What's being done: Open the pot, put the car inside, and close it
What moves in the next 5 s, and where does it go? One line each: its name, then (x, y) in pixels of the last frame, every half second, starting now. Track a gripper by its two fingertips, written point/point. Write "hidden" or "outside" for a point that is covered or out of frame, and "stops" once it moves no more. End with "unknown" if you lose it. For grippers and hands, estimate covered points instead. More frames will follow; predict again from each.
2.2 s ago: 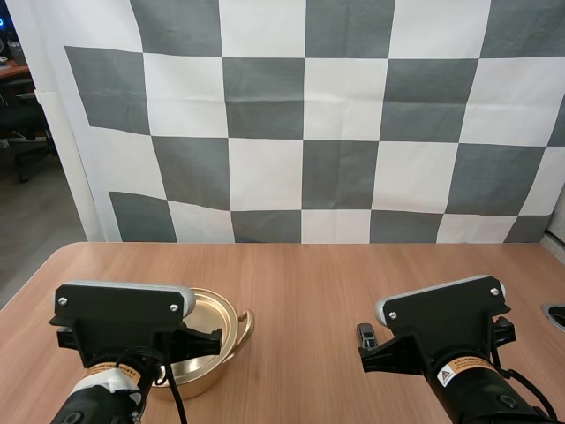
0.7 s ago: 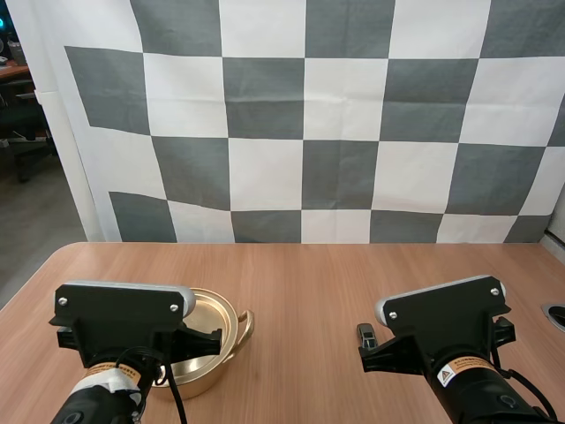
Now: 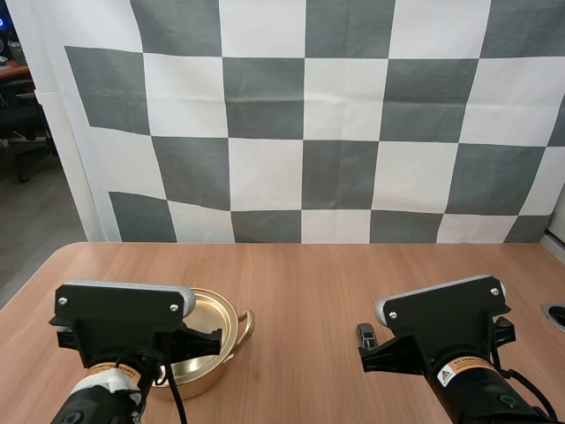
robot's left gripper: (167, 297)/(167, 297) (167, 297)/(167, 297) (167, 297)/(167, 297) (167, 297)/(167, 297) (164, 282)/(164, 282) (144, 229)/(144, 229) (120, 155)/(120, 155) (137, 128)/(158, 128) (142, 142)/(176, 142) (159, 257)/(213, 255) (126, 257)/(183, 261)
robot's right gripper: (413, 312)/(414, 312) (413, 312)/(414, 312) (414, 312)/(414, 312) (414, 311)/(414, 311) (414, 310)/(414, 310) (416, 290)/(416, 290) (416, 283)/(416, 283) stops

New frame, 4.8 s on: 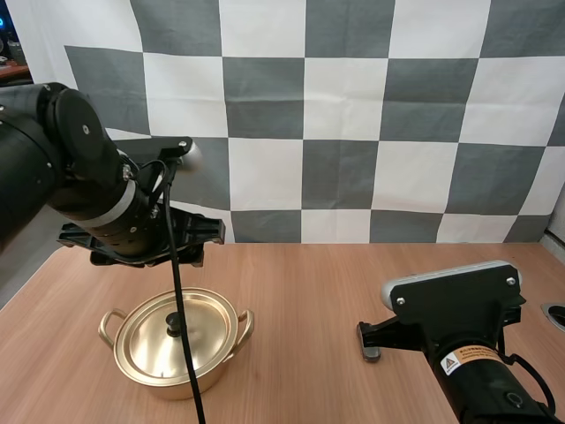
robot's left gripper: (141, 258)/(196, 258) (126, 257)/(182, 261) (132, 307)/(186, 313) (140, 324)/(192, 330) (147, 295)/(196, 301) (160, 303)/(209, 305) (160, 316)/(208, 319) (158, 313)/(205, 317) (158, 315)/(206, 320) (161, 326)/(207, 330) (167, 325)/(201, 328)

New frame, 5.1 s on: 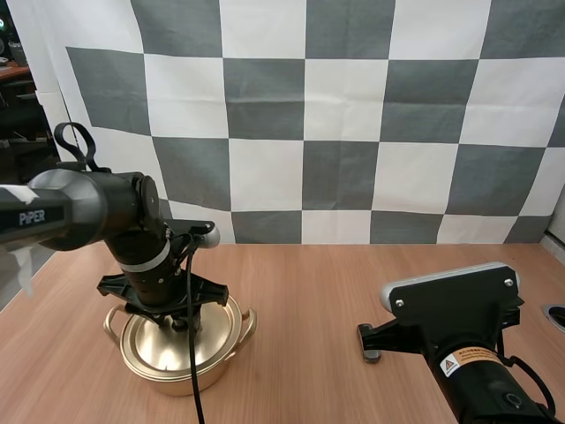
gold lid with black knob: (181, 330) (200, 336) (194, 335) (193, 335) (192, 335) (194, 334) (197, 337) (196, 322) (195, 307) (194, 297) (195, 288)
gold two-handled pot: (181, 338) (200, 343) (195, 342) (194, 342) (192, 342) (194, 341) (198, 344) (199, 339) (200, 333) stops
robot's left gripper: (168, 325)/(201, 328) (187, 328)/(215, 332) (176, 327)/(202, 334) (177, 327)/(203, 331) (176, 326)/(202, 331) (182, 324)/(208, 328) (184, 332)/(211, 332) (183, 328)/(212, 326) (185, 282)/(203, 281) (185, 284)/(204, 284) (188, 276)/(205, 275)

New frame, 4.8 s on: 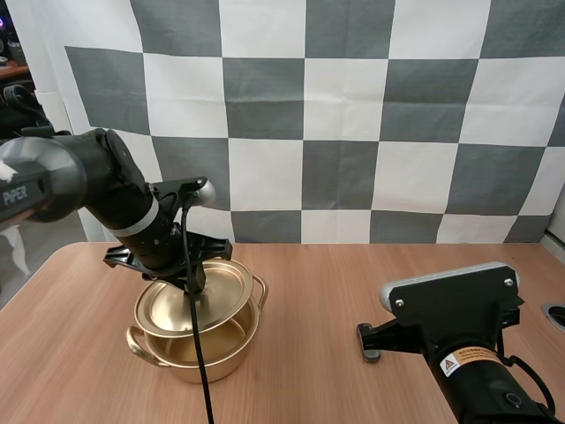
gold lid with black knob: (194, 296) (195, 276) (195, 254) (195, 231) (191, 198) (173, 132) (156, 106) (151, 100) stops
robot's left gripper: (185, 281)/(204, 281) (186, 263)/(204, 262) (180, 229)/(199, 229) (188, 226)/(207, 225) (180, 185)/(199, 186) (162, 121)/(184, 122) (135, 83)/(162, 87) (131, 78)/(159, 82) stops
robot's right gripper: (416, 286)/(416, 286) (416, 286)/(416, 286) (416, 286)/(416, 286) (416, 286)/(416, 286) (416, 286)/(416, 286) (420, 270)/(420, 270) (459, 154)/(459, 154) (439, 113)/(440, 113) (431, 125)/(432, 125) (413, 289)/(413, 289) (393, 286)/(393, 286)

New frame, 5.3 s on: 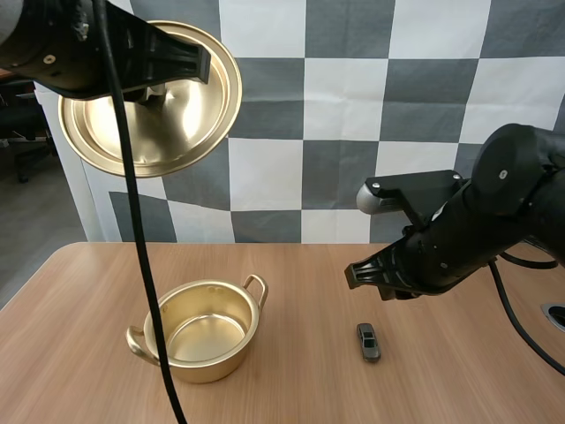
robot's right gripper: (384, 290)/(399, 287) (358, 289)/(393, 281) (351, 288)/(400, 282) (383, 300)/(434, 286) (369, 322)/(416, 314) (361, 326)/(405, 317) (360, 321)/(402, 312) (358, 334)/(399, 327) (357, 349)/(396, 341) (355, 346)/(393, 338) (352, 355)/(389, 348)

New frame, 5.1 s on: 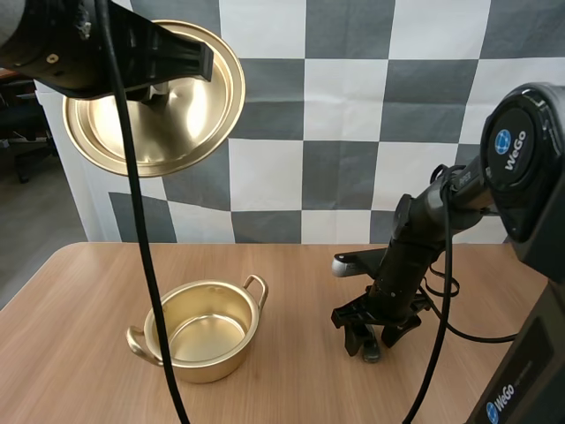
gold lid with black knob: (154, 98) (155, 98) (154, 98) (150, 95) (147, 91) (140, 89) (132, 87) (123, 85) stops
dark gray toy car: (368, 343) (376, 339) (374, 341) (358, 275) (343, 208) (316, 194) (283, 213) (250, 233) (237, 262) (226, 295) (204, 324)
robot's left gripper: (132, 78)/(161, 82) (132, 78)/(161, 82) (132, 78)/(160, 82) (129, 78)/(158, 82) (124, 72)/(154, 76) (114, 65)/(146, 71) (108, 66)/(140, 71) (98, 62)/(132, 68) stops
robot's right gripper: (353, 362)/(390, 354) (368, 364)/(385, 360) (368, 366)/(386, 361) (343, 297)/(360, 295) (333, 230)/(351, 228) (327, 176)/(346, 174) (263, 204)/(281, 199) (243, 236)/(259, 231) (232, 269)/(247, 263) (220, 297)/(235, 292) (205, 335)/(219, 326)

